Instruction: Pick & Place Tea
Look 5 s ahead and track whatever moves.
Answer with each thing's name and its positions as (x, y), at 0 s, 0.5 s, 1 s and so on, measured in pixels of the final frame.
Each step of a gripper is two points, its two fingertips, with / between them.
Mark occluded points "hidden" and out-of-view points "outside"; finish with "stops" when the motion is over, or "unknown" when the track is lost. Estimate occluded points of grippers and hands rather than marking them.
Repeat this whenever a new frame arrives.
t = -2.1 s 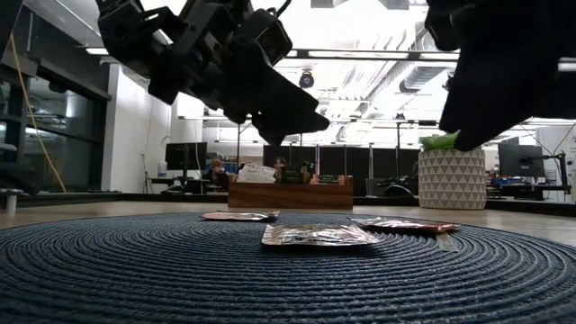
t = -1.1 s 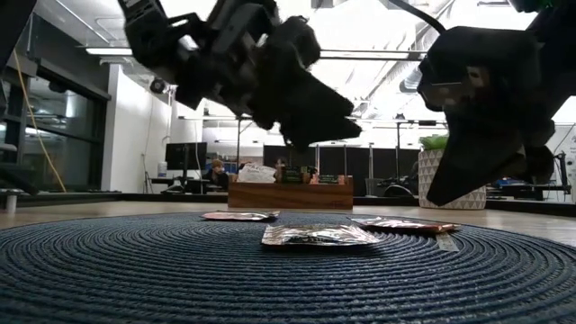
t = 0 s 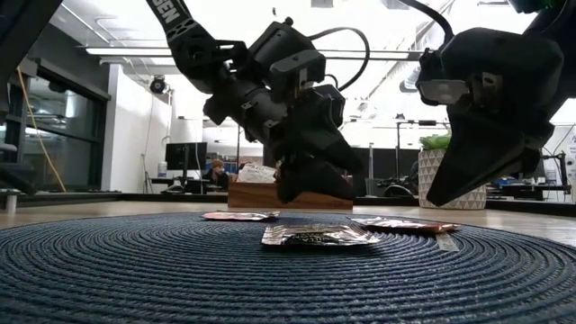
red tea packet: (403, 225) (398, 225) (392, 225) (367, 224) (356, 221) (353, 219) (349, 218) (347, 216) (354, 215) (356, 189) (348, 127)
red tea packet: (239, 216) (230, 216) (221, 216) (213, 215) stops
shiny brown tea packet: (320, 236) (307, 236) (295, 236) (285, 234) (282, 231) (279, 231) (277, 230) (272, 229) (258, 229) stops
round blue placemat: (288, 268) (282, 268) (275, 268) (265, 267) (252, 265) (246, 264) (240, 263) (234, 261) (226, 258) (223, 251) (223, 251)
robot's left gripper: (355, 196)/(360, 171) (348, 200)/(354, 173) (343, 214)/(353, 187) (334, 220)/(345, 193) (327, 227)/(340, 206) (323, 232)/(335, 212) (318, 236)/(329, 217) (318, 235)/(328, 218) (321, 227)/(321, 227) (333, 191)/(333, 191) (329, 121)/(329, 121)
robot's right gripper: (431, 203)/(431, 203) (422, 233)/(422, 233) (412, 239)/(412, 239) (382, 232)/(382, 232) (385, 234)/(385, 234) (392, 235)/(392, 235) (363, 221)/(363, 221) (342, 211)/(342, 211) (342, 208)/(342, 208) (363, 128)/(363, 128) (369, 79)/(369, 79)

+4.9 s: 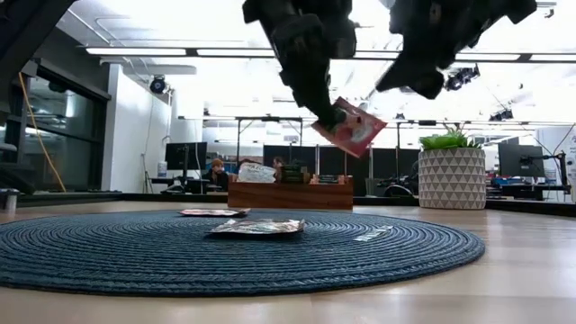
red tea packet: (349, 127) (343, 128) (338, 131) (338, 132) (341, 131) (342, 132) (346, 141) (344, 148) (331, 152) (326, 176) (327, 176)
robot's left gripper: (331, 125)/(331, 125) (326, 123)/(326, 123) (323, 125)/(323, 125) (320, 126)/(320, 126) (326, 124)/(326, 124) (329, 123)/(329, 123) (319, 129)/(319, 129) (295, 135)/(294, 135) (303, 120)/(303, 119) (307, 119)/(307, 117) (311, 118)/(312, 116)
robot's right gripper: (377, 91)/(377, 91) (352, 83)/(351, 91) (333, 105)/(335, 115) (332, 101)/(333, 110) (336, 109)/(337, 117) (337, 114)/(337, 114) (340, 121)/(340, 121) (342, 127)/(342, 127) (331, 134)/(331, 134) (329, 160)/(329, 160) (331, 164)/(331, 164)

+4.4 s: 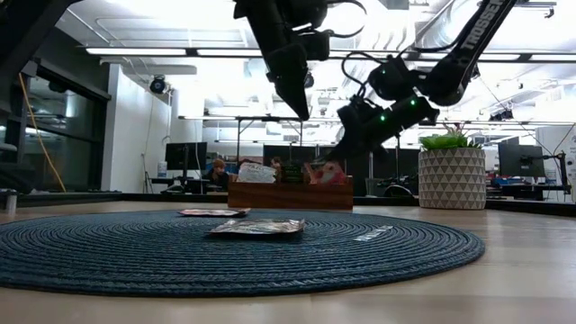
robot's left gripper: (306, 119)/(306, 118) (311, 118)/(312, 116) (308, 119)/(309, 118) (298, 113)/(300, 112) (296, 110)/(297, 109) (312, 101)/(314, 98) (315, 100)/(317, 97) (314, 100)/(315, 97) (305, 102)/(306, 99) (262, 120)/(260, 119) (233, 156)/(235, 148)
robot's right gripper: (329, 157)/(329, 157) (331, 164)/(331, 164) (328, 159)/(333, 162) (333, 128)/(339, 133) (342, 153)/(342, 153) (339, 167)/(339, 167) (339, 176)/(339, 176) (332, 182)/(333, 182) (327, 147)/(327, 147) (348, 116)/(348, 116) (351, 119)/(351, 119)

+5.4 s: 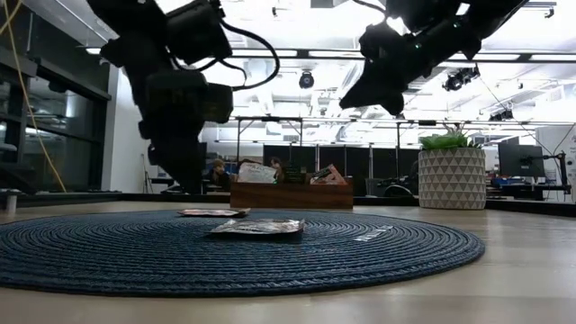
red tea packet: (214, 212) (223, 211) (233, 211) (241, 211) (244, 210) (245, 208) (247, 209) (243, 211) (264, 157) (325, 108) (333, 134)
shiny brown tea packet: (258, 227) (267, 227) (277, 226) (282, 226) (283, 226) (282, 226) (285, 226) (307, 227) stops
round blue placemat: (223, 251) (233, 250) (246, 249) (255, 248) (256, 247) (255, 247) (259, 247) (274, 250) stops
robot's left gripper: (199, 194)/(201, 187) (197, 215)/(200, 214) (199, 234)/(201, 236) (210, 231)/(212, 234) (210, 232)/(212, 234) (211, 234)/(213, 236) (212, 234)/(213, 236) (211, 227)/(207, 229) (185, 207)/(179, 211) (194, 206)/(190, 209) (195, 207)/(192, 209)
robot's right gripper: (339, 105)/(339, 105) (319, 125)/(319, 125) (303, 132)/(307, 140) (267, 166)/(283, 192) (256, 183)/(278, 206) (253, 196)/(275, 219) (261, 211)/(269, 218) (267, 212)/(267, 212) (271, 159)/(271, 159) (353, 97)/(353, 97) (337, 113)/(337, 113)

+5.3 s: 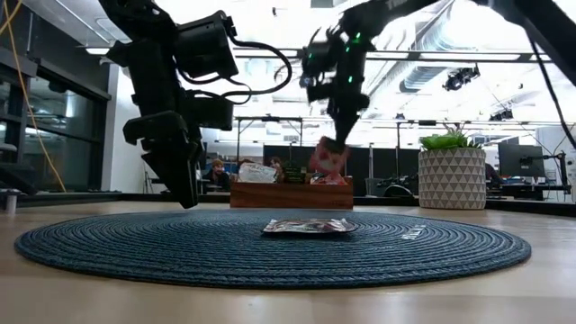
red tea packet: (329, 158) (335, 170) (335, 172) (334, 177) (332, 183) stops
round blue placemat: (273, 248) (273, 248) (273, 248) (273, 248) (273, 248) (273, 248) (273, 248) (273, 248) (273, 248) (278, 249) (317, 257)
robot's left gripper: (194, 207)/(190, 209) (194, 207)/(191, 209) (194, 207)/(192, 208) (194, 207)/(192, 208) (194, 207)/(191, 209) (197, 207)/(192, 207) (206, 183)/(190, 179) (265, 117)/(263, 98) (315, 157)/(327, 134) (297, 228)/(312, 219) (284, 238)/(299, 230)
robot's right gripper: (341, 145)/(341, 145) (348, 161)/(348, 161) (347, 161)/(347, 161) (350, 161)/(348, 160) (347, 140)/(346, 140) (353, 102)/(352, 106) (352, 117)/(352, 117) (353, 178)/(353, 178) (334, 171)/(334, 171) (329, 182)/(329, 182) (330, 212)/(330, 212)

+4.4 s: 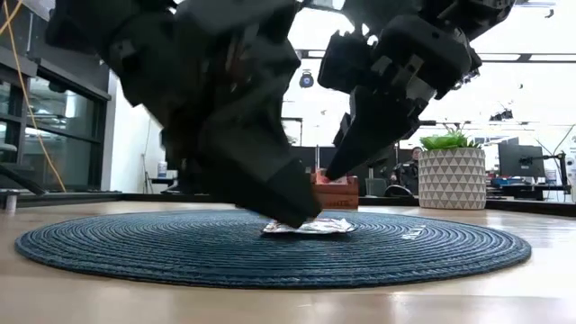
shiny brown tea packet: (309, 226) (311, 229) (314, 231) (317, 232) (320, 229) (319, 229) (315, 227) (312, 223) (317, 211) (322, 150) (324, 88)
round blue placemat: (273, 248) (312, 256) (351, 264) (374, 268) (374, 268) (374, 268) (374, 268) (375, 268) stops
robot's left gripper: (304, 222)/(320, 211) (286, 236)/(300, 229) (257, 251)/(269, 248) (263, 243)/(276, 240) (248, 221)/(258, 217) (259, 223)/(273, 216) (276, 224)/(291, 212) (283, 220)/(289, 215) (289, 215)/(289, 215) (303, 139)/(303, 139) (319, 74)/(319, 74)
robot's right gripper: (327, 174)/(327, 174) (329, 206)/(329, 206) (357, 255)/(357, 255) (383, 267)/(383, 267) (379, 260)/(379, 260) (373, 256)/(373, 256) (365, 253)/(365, 253) (355, 248)/(355, 248) (348, 209)/(348, 209) (347, 64)/(347, 64) (342, 34)/(342, 34)

